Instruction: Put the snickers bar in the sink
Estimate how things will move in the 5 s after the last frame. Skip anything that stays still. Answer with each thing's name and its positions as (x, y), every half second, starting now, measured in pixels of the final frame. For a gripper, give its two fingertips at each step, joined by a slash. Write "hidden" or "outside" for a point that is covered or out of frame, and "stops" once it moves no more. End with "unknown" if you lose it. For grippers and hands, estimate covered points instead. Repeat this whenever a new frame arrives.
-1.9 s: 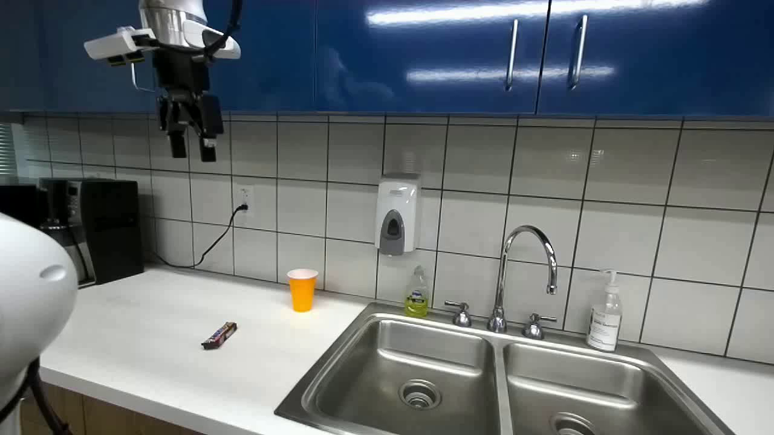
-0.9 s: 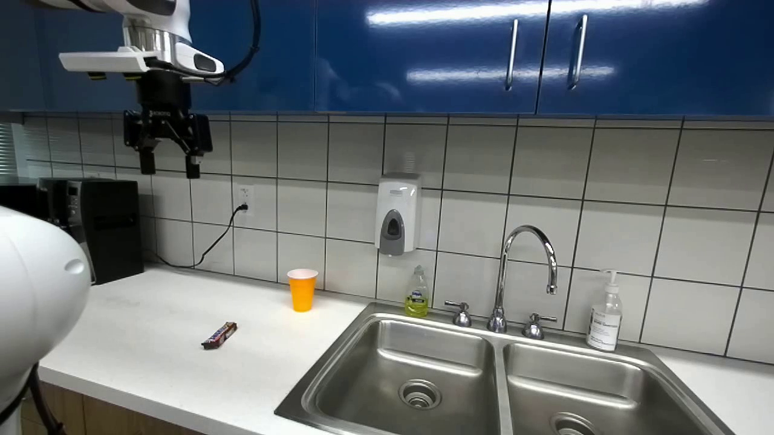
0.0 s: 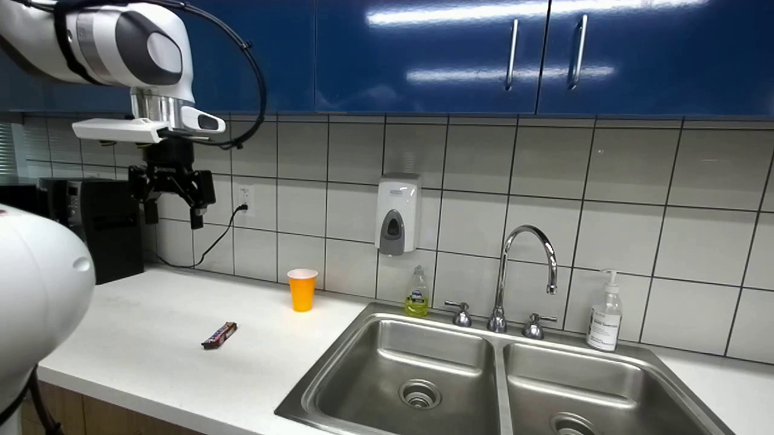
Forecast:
gripper: (198, 227)/(155, 224) (199, 257)/(156, 255) (201, 280)/(158, 278) (207, 292)/(165, 292) (212, 300)/(172, 301) (223, 307)/(186, 308) (226, 316)/(190, 316) (223, 323)/(187, 324) (221, 328)/(185, 328) (231, 330)/(196, 329) (238, 330)/(205, 330)

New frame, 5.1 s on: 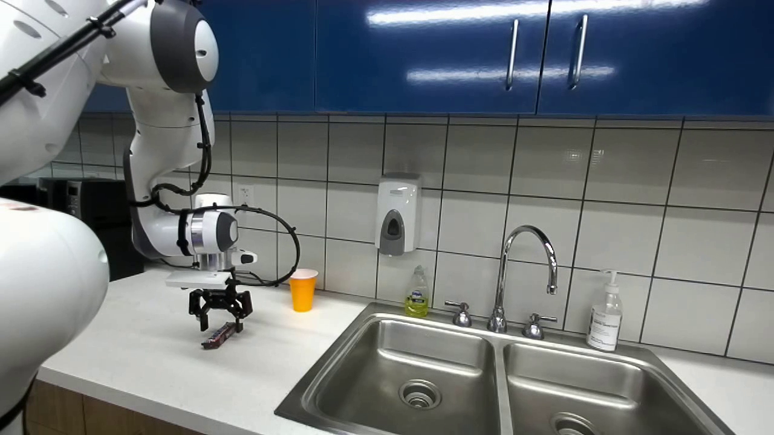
snickers bar: (220, 336) (220, 336) (220, 336) (229, 335) (238, 328) (245, 311) (265, 306) (301, 301) (339, 307) (376, 313) (402, 320)
gripper: (239, 330)/(206, 330) (239, 334)/(206, 334) (236, 337)/(213, 337) (235, 336)/(227, 336) (244, 330)/(237, 330) (249, 313)/(243, 312) (269, 308)/(262, 308) (304, 304)/(298, 303) (339, 309)/(335, 307) (380, 318)/(376, 315) (405, 325)/(401, 321)

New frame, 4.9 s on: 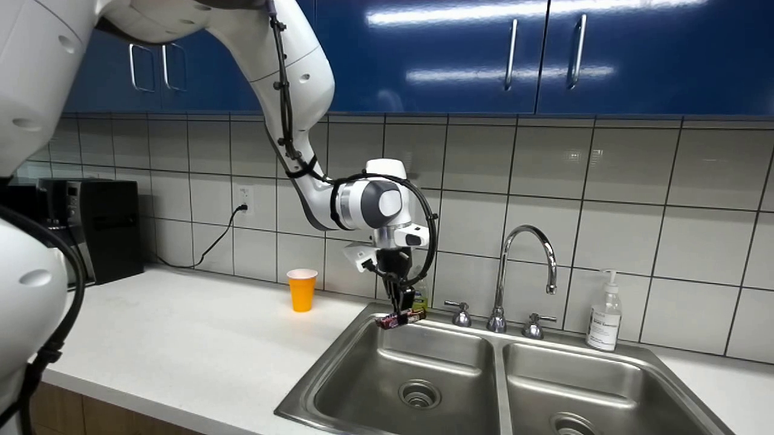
snickers bar: (402, 319) (402, 321) (402, 321) (404, 360) (412, 395) (417, 412) (420, 418) (421, 422) stops
gripper: (403, 323)/(399, 320) (404, 326)/(400, 322) (403, 326)/(400, 323) (405, 363)/(402, 358) (414, 403)/(410, 399) (419, 420)/(415, 414) (422, 429)/(418, 423) (426, 434)/(418, 423) (433, 429)/(417, 408) (440, 409)/(419, 393) (440, 396)/(410, 384)

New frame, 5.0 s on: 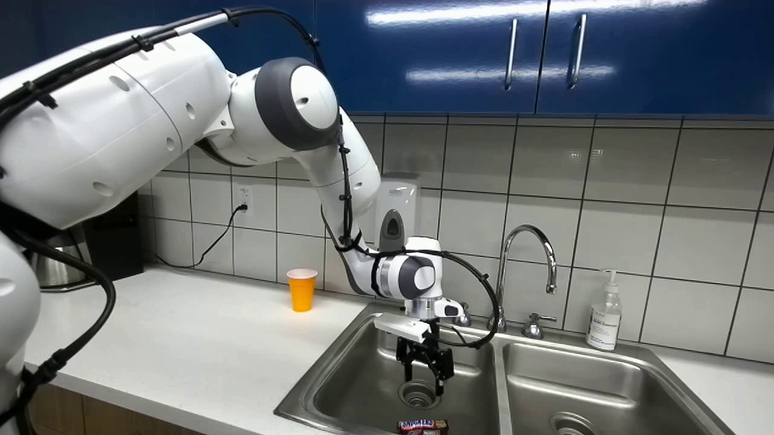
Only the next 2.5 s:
gripper: (440, 396)/(410, 384) (422, 381)/(390, 369) (399, 379)/(364, 367) (374, 375)/(335, 365) (353, 368)/(311, 360) (345, 363)/(302, 357)

